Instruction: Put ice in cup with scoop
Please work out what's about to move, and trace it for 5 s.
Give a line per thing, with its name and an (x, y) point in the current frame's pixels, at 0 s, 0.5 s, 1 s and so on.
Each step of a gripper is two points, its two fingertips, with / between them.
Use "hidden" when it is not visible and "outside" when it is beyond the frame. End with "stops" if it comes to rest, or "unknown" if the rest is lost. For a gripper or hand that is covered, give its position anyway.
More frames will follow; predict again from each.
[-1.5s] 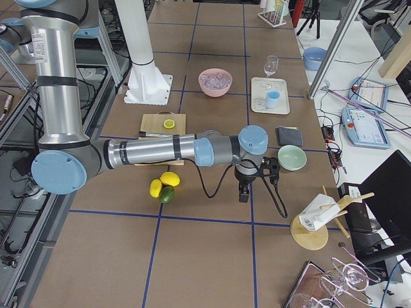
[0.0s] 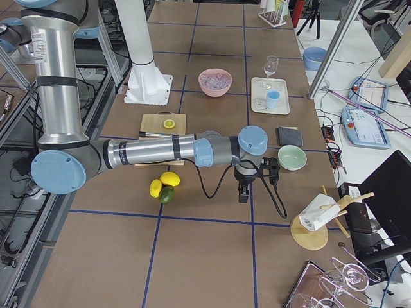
robot's left gripper: outside outside outside outside outside outside (245, 10)/(236, 12) (241, 27)/(229, 28) (239, 44)/(226, 44) (239, 49)/(226, 50) (237, 53)/(224, 53)
robot's right gripper: (242, 178)/(242, 199) (242, 178)/(242, 199) (243, 176)/(243, 197) (243, 175)/(244, 196) (242, 173)/(245, 194) (241, 165)/(244, 185) (233, 147)/(235, 166) (220, 143)/(221, 160) (208, 137)/(208, 153) (203, 134)/(203, 149) (201, 137)/(201, 151)

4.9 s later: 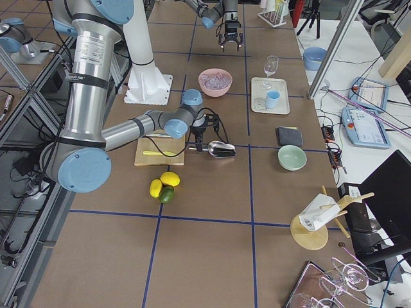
metal scoop: (216, 150) (216, 150) (216, 150) (216, 150) (216, 145) (216, 141) (218, 133) (221, 121) (222, 105) (221, 89) (217, 83)
robot's left gripper: (238, 53)/(224, 53) (237, 54)/(224, 54) (237, 54)/(224, 54) (237, 54)/(223, 54) (236, 54)/(223, 54) (236, 54)/(223, 54) (233, 60)/(220, 60) (229, 68)/(215, 68) (226, 72)/(212, 72) stops
robot's right gripper: (201, 137)/(201, 151) (200, 140)/(200, 152) (201, 144)/(200, 155) (200, 145)/(199, 155) (200, 147)/(200, 152) (199, 146)/(200, 149) (200, 135)/(201, 138) (203, 128)/(204, 131) (207, 109)/(208, 112) (205, 91)/(207, 94) (203, 86)/(206, 88)

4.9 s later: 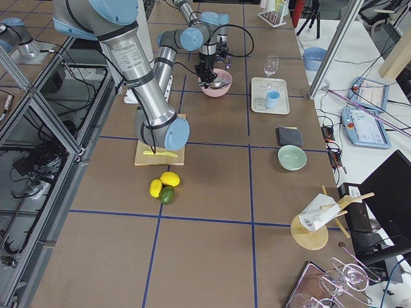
metal scoop: (216, 83) (217, 80) (217, 76) (218, 72) (217, 74) (216, 75) (215, 77) (213, 78) (214, 80) (214, 82) (215, 85)
robot's right gripper: (203, 87)/(206, 89) (205, 83)/(209, 84) (209, 77)/(213, 78) (211, 71)/(214, 72) (211, 71)/(215, 72) (210, 73)/(214, 73) (206, 75)/(210, 76) (205, 77)/(208, 78) (205, 80)/(208, 81) (206, 85)/(209, 86) (205, 92)/(208, 93)

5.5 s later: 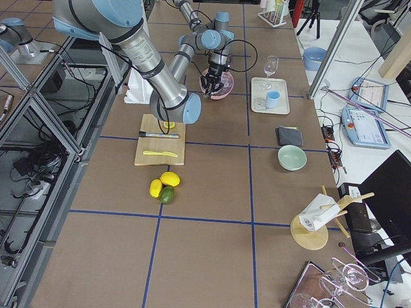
metal scoop: (215, 87) (215, 88) (216, 89) (216, 90) (217, 89) (217, 88) (218, 87) (219, 86) (222, 84) (224, 83) (240, 84)
scoopful of ice cubes: (220, 84) (221, 84) (222, 84) (223, 84) (224, 83) (224, 82) (224, 81) (226, 80) (228, 79) (230, 78) (246, 80)
robot's right gripper: (205, 97)/(208, 98) (206, 98)/(209, 99) (207, 100)/(210, 101) (206, 102)/(209, 103) (206, 102)/(209, 103) (206, 101)/(209, 102) (205, 100)/(208, 102) (205, 97)/(208, 99) (205, 95)/(208, 96) (211, 94)/(214, 96) (223, 95)/(226, 97)

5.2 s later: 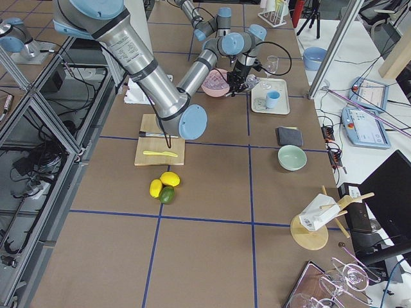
metal scoop: (247, 85) (261, 86) (267, 87) (269, 89) stops
scoopful of ice cubes: (252, 81) (266, 83) (272, 85) (274, 87) (274, 88) (274, 89) (274, 90) (274, 91) (273, 92) stops
robot's right gripper: (230, 94)/(232, 96) (244, 93)/(247, 95) (252, 94)/(254, 96) (254, 96)/(257, 98) (257, 97)/(260, 99) (258, 96)/(261, 98) (259, 96)/(263, 98) (260, 95)/(264, 96) (262, 94)/(266, 95) stops

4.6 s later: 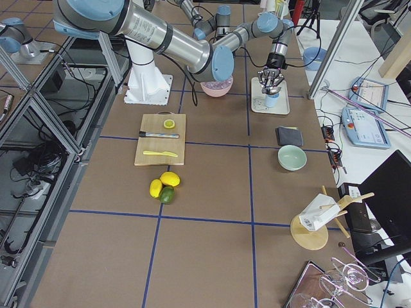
metal scoop: (272, 90) (272, 90) (272, 90) (272, 90) (271, 99) (270, 109) (257, 122) (244, 135) (234, 144) (228, 148) (222, 152)
robot's right gripper: (263, 94)/(267, 95) (264, 95)/(268, 95) (266, 95)/(270, 95) (268, 94)/(272, 95) (267, 97)/(271, 98) (258, 115)/(262, 116) (236, 134)/(239, 136) (220, 145)/(222, 147) (213, 151)/(214, 154) (209, 150)/(208, 153) (204, 150)/(203, 154)

